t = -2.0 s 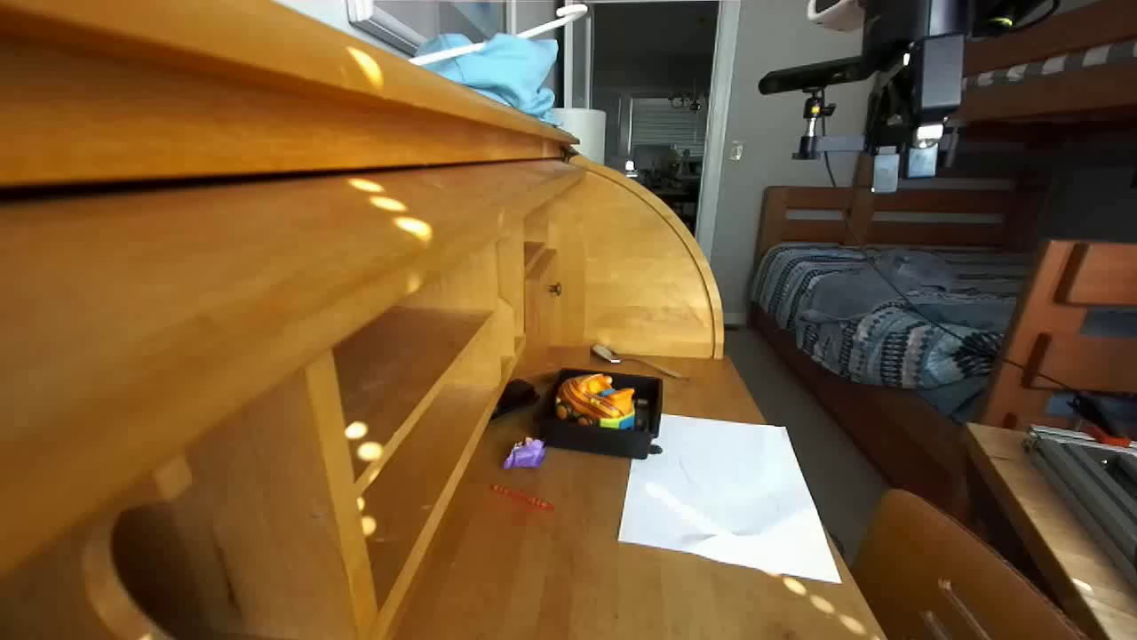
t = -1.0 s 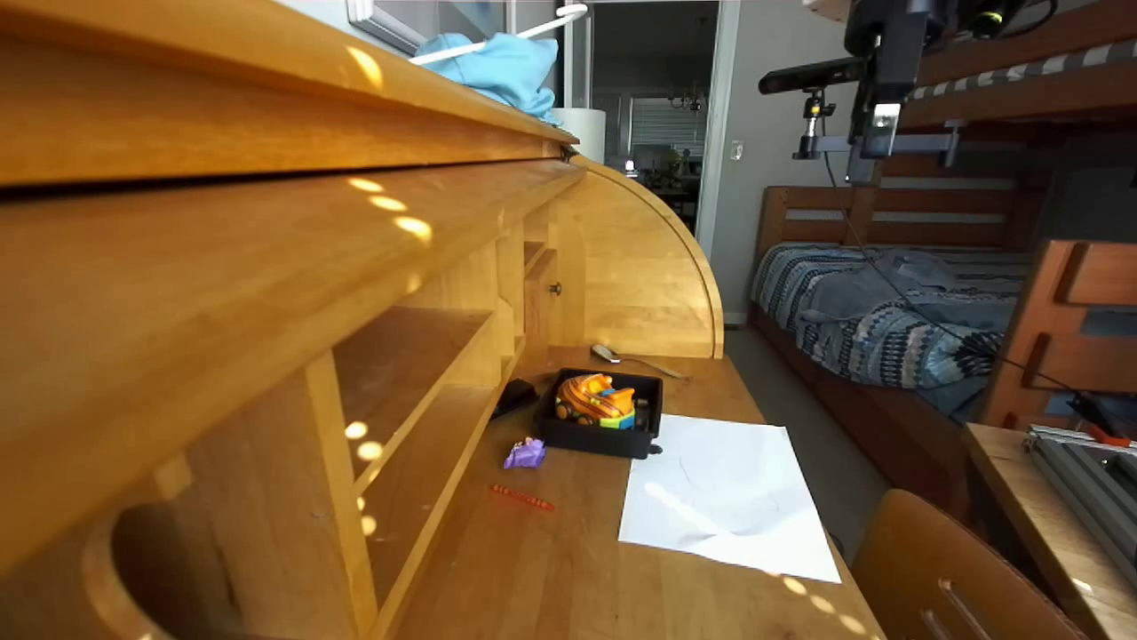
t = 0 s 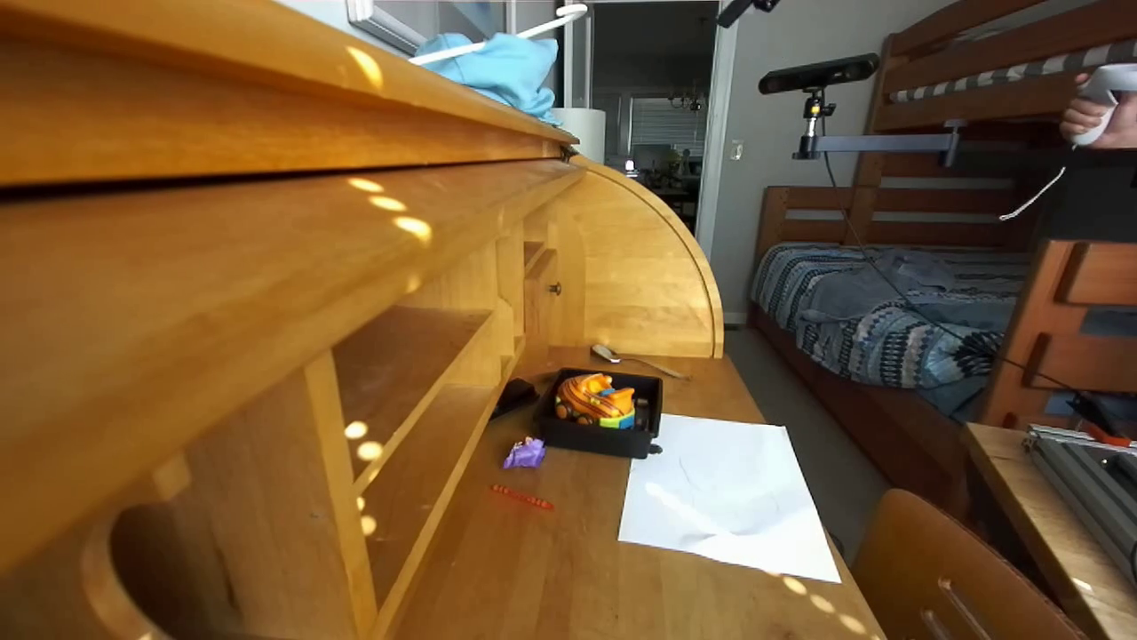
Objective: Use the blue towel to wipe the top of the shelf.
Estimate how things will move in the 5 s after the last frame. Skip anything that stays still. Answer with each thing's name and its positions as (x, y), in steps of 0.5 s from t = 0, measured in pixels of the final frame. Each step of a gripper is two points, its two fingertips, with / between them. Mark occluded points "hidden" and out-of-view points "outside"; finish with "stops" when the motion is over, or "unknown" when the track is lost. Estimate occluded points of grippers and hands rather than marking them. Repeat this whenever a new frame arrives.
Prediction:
light blue towel: (496, 75) (496, 75) (496, 75) (495, 75) (493, 75) (491, 75) (489, 75) (482, 75) (455, 51) (478, 63) (509, 81)
white plastic hanger: (501, 37) (501, 37) (501, 37) (501, 37) (500, 36) (499, 36) (499, 36) (489, 37) (416, 9) (450, 27) (501, 53)
gripper: (717, 23)/outside (633, 11)/outside (585, 39)/outside (582, 57)/(539, 1) (546, 88)/(499, 35) (513, 85)/(475, 43) (504, 86)/(492, 74) (494, 107)/(492, 106) (468, 105)/(466, 103) (475, 101)/(473, 99) (553, 117)/(551, 115)

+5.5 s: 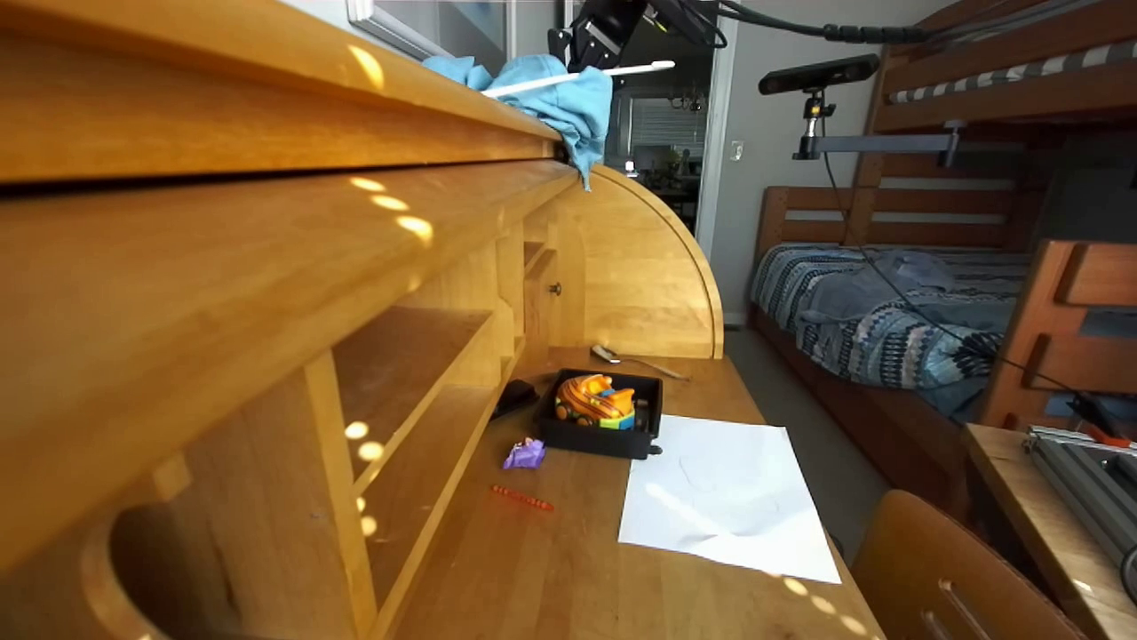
light blue towel: (542, 100) (514, 78) (487, 57) (525, 86) (538, 92) (495, 69) (478, 59) (502, 77) (513, 85) stops
white plastic hanger: (556, 80) (511, 50) (465, 20) (553, 74) (567, 89) (527, 71) (516, 61) (531, 80) stops
gripper: (558, 121)/(556, 120) (504, 110)/(502, 108) (494, 104)/(492, 103) (542, 112)/(540, 111) (548, 114)/(546, 113) (500, 109)/(497, 108) (482, 106)/(480, 104) (514, 112)/(512, 111) (516, 108)/(514, 106) (515, 107)/(500, 96) (548, 55)/(505, 19)

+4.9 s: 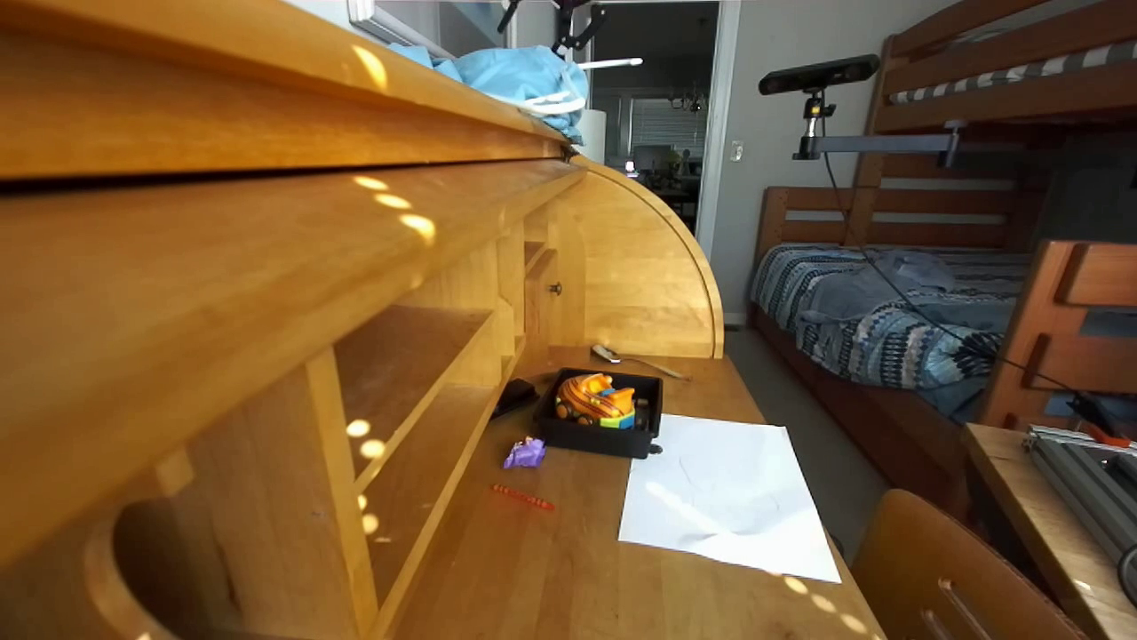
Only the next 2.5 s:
gripper: (541, 65)/(502, 33) (591, 23)/outside outside (713, 2)/outside (742, 53)/(707, 24) (768, 105)/(735, 83)

